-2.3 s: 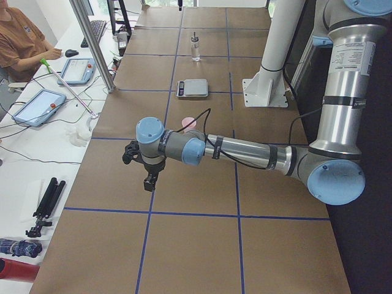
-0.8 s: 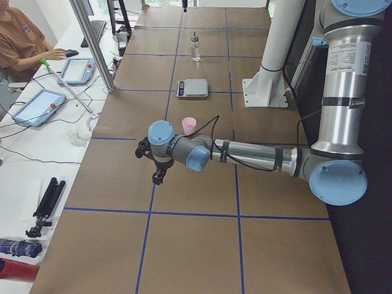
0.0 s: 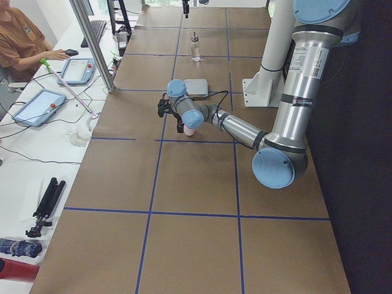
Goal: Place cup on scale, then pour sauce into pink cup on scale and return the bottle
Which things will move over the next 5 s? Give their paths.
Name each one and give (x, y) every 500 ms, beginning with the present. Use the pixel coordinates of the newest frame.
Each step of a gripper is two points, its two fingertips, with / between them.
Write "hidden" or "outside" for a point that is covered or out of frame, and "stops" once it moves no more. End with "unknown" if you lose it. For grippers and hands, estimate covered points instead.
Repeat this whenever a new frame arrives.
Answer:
pink cup: (189, 126) (189, 126) (189, 126) (189, 125) (188, 109) (188, 91) (191, 80) stops
robot's left gripper: (182, 132)/(184, 117) (189, 131)/(190, 118) (190, 134)/(191, 121) (191, 131)/(191, 128) (191, 118)/(191, 118) (192, 90)/(192, 90) (193, 81)/(193, 81) (196, 84)/(196, 83) (197, 83)/(197, 82) (194, 76)/(194, 69) (180, 78)/(180, 70)
robot's right gripper: (186, 16)/(185, 12) (187, 19)/(186, 14) (188, 19)/(186, 15) (188, 19)/(186, 15) (188, 19)/(186, 15) (188, 19)/(186, 15) (188, 20)/(186, 16) (189, 20)/(187, 16) (189, 20)/(187, 16) (188, 23)/(185, 19) (195, 33)/(192, 31)

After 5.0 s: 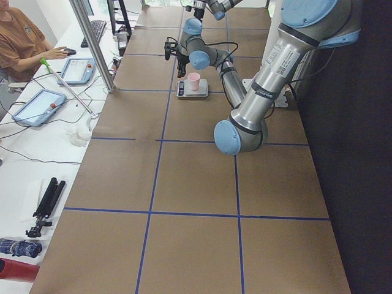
robot's left gripper: (180, 77)/(180, 70) (178, 78)/(178, 70) (179, 78)/(178, 70) (175, 100)/(177, 93) (169, 127)/(173, 119) (162, 142)/(169, 135) stops
robot's right gripper: (195, 33)/(191, 30) (202, 41)/(198, 39) (206, 47)/(203, 43) (204, 48)/(202, 42) (201, 48)/(199, 42) (199, 48)/(198, 43) (199, 51)/(198, 45) (197, 55)/(196, 48) (195, 53)/(195, 46) (194, 52)/(194, 45) (192, 51)/(193, 45)

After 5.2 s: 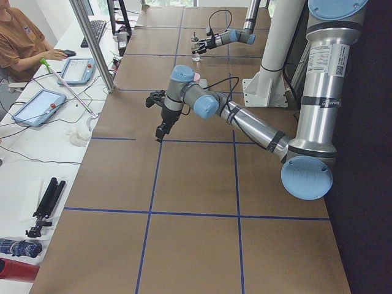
clear glass sauce bottle: (195, 48) (194, 46) (193, 46) (194, 49) (195, 54) (194, 56) (192, 57) (192, 57) (191, 56) stops
robot's right gripper: (192, 51)/(192, 45) (190, 49)/(190, 44) (188, 49)/(188, 44) (190, 52)/(189, 46) (193, 60)/(192, 52) (189, 61)/(188, 52) (189, 60)/(187, 51) (188, 60)/(186, 51) (187, 59)/(185, 51) (186, 58)/(184, 50) (186, 56)/(184, 49)

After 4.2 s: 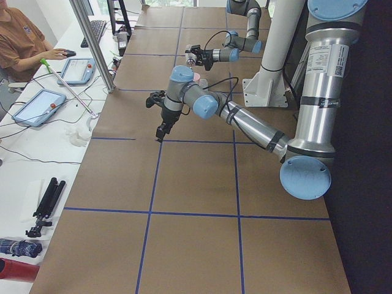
clear glass sauce bottle: (190, 55) (190, 54) (189, 53) (189, 53) (191, 54) (192, 55) (193, 55) (193, 54) (194, 50) (194, 46) (193, 46)
robot's right gripper: (187, 59)/(184, 51) (186, 57)/(184, 49) (186, 55)/(184, 48) (185, 54)/(183, 47) (185, 53)/(183, 45) (187, 56)/(186, 47) (189, 60)/(188, 50) (189, 60)/(189, 52) (190, 54)/(190, 48) (190, 49)/(190, 44) (189, 48)/(190, 43)

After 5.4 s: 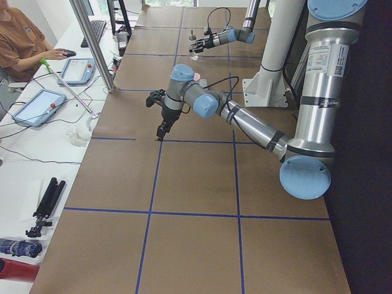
robot's right gripper: (189, 49)/(190, 44) (189, 50)/(190, 45) (189, 50)/(190, 45) (189, 51)/(191, 44) (190, 50)/(192, 44) (194, 52)/(195, 46) (199, 51)/(199, 46) (202, 50)/(201, 44) (203, 46)/(202, 40) (195, 41)/(195, 36) (186, 31)/(186, 27)

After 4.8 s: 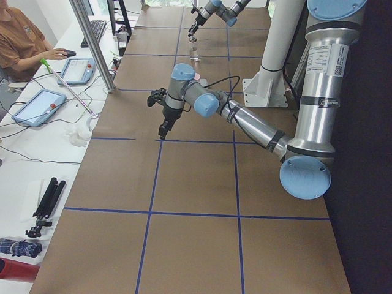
robot's left gripper: (162, 139)/(169, 131) (166, 141)/(172, 132) (167, 143)/(173, 134) (168, 147)/(175, 137) (157, 169)/(164, 157) (149, 189)/(156, 175) (148, 196)/(157, 176) (151, 203)/(158, 183) (151, 207)/(157, 187) (161, 209)/(168, 189) (160, 210)/(168, 190)
robot's right gripper: (188, 35)/(189, 31) (182, 21)/(183, 18) (182, 12)/(183, 9) (185, 14)/(187, 10) (188, 10)/(189, 5) (192, 8)/(192, 3) (189, 9)/(190, 4) (188, 6)/(189, 0) (189, 2)/outside stops

